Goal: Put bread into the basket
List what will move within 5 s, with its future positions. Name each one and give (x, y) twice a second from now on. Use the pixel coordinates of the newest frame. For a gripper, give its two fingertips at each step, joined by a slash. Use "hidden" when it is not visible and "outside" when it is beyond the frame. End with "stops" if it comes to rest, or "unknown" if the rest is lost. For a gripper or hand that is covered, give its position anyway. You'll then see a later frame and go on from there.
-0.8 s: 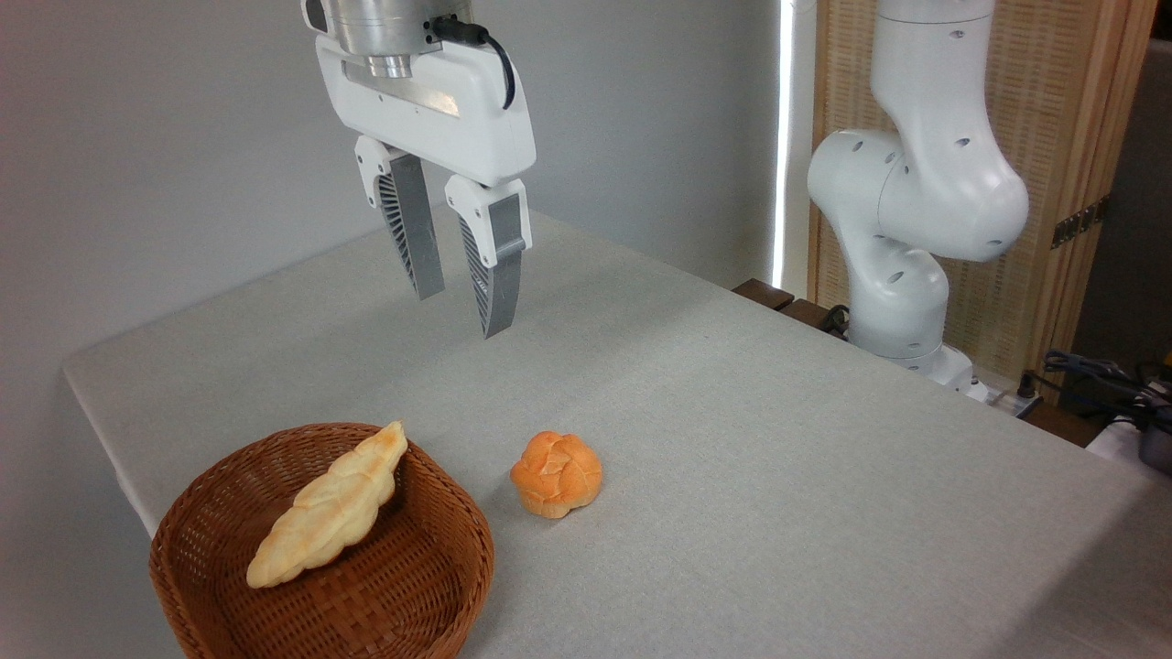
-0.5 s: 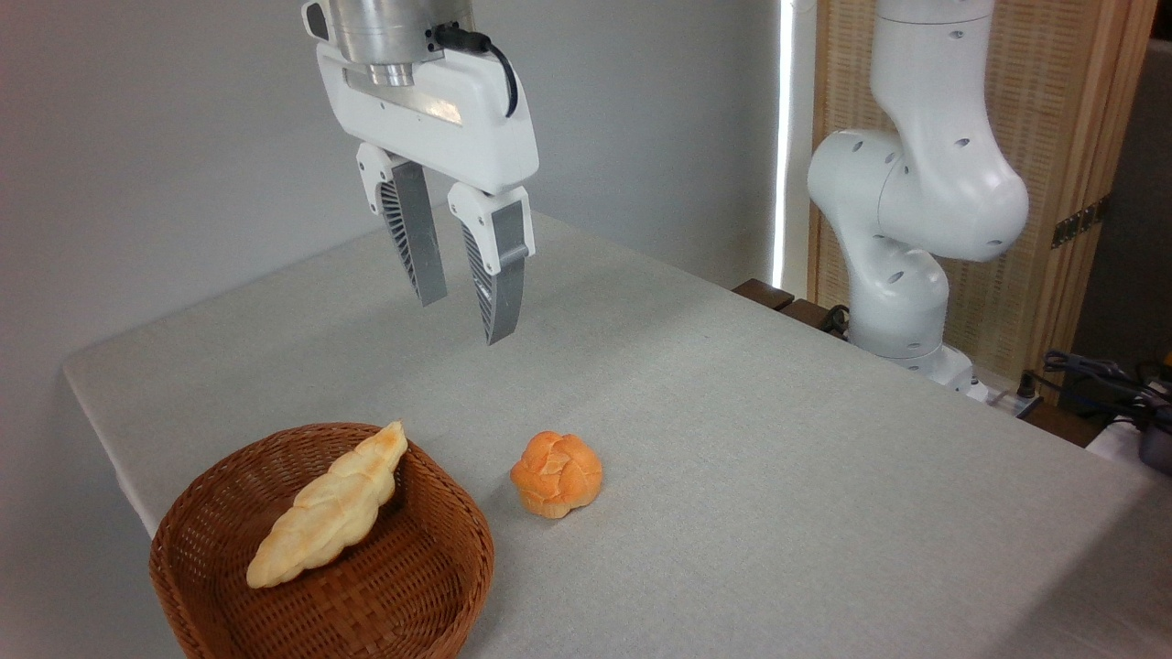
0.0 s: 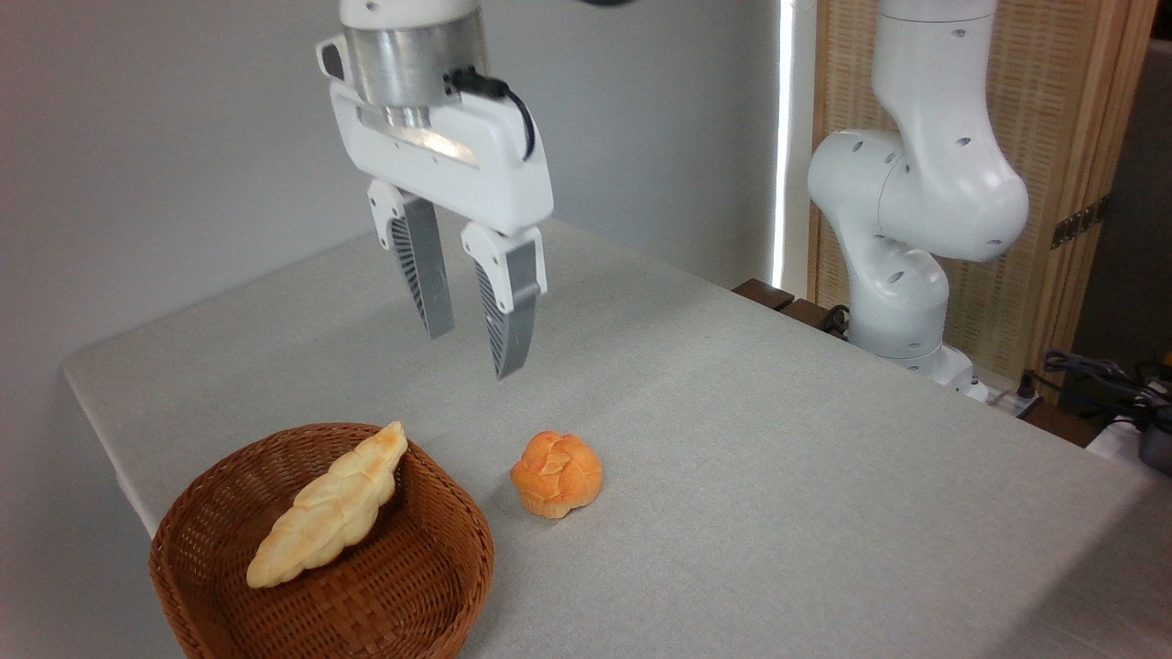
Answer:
round orange bread roll: (557, 474) (557, 474) (556, 474) (553, 474) (553, 476) (519, 471) (475, 465) (432, 459) (405, 519) (377, 579) (361, 615)
robot gripper: (441, 333)/(507, 373) (497, 406)/(561, 445) (537, 461)/(597, 498) (538, 471)/(591, 507) (538, 472)/(582, 506) (504, 465)/(541, 495) (461, 456)/(492, 483) (418, 447)/(443, 470) (389, 483)/(418, 519) (361, 518)/(392, 568) (369, 495)/(408, 548)

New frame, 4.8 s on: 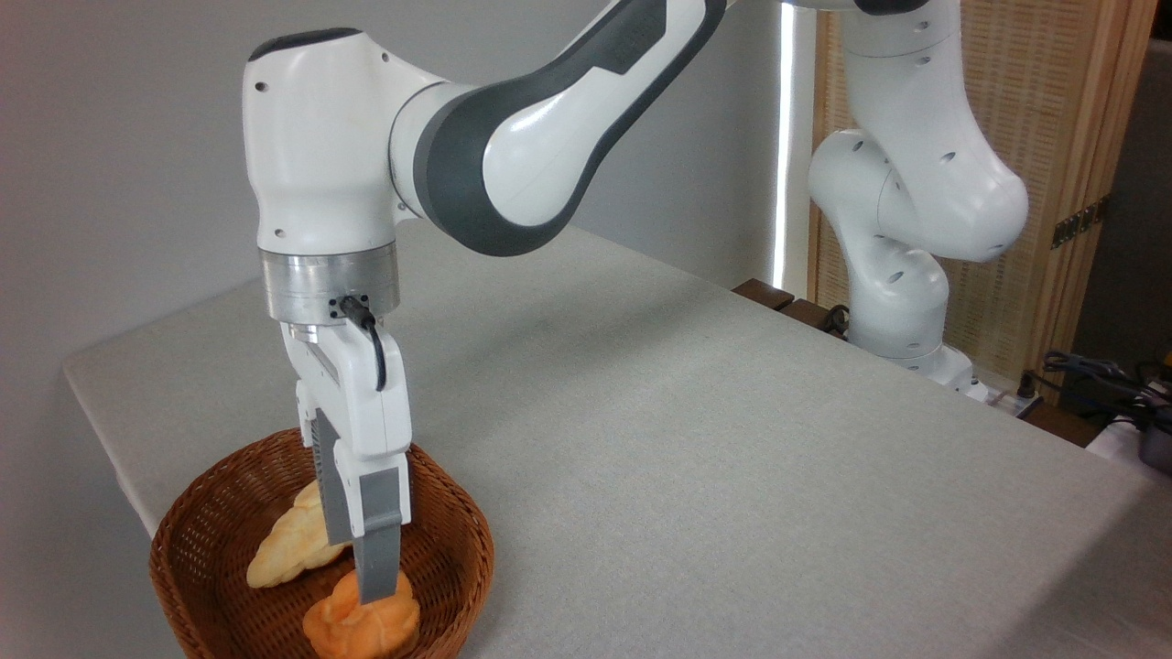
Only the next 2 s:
robot gripper: (344, 540)/(377, 597) (405, 427)/(455, 475) (452, 333)/(514, 374) (439, 317)/(500, 357) (436, 317)/(502, 355)

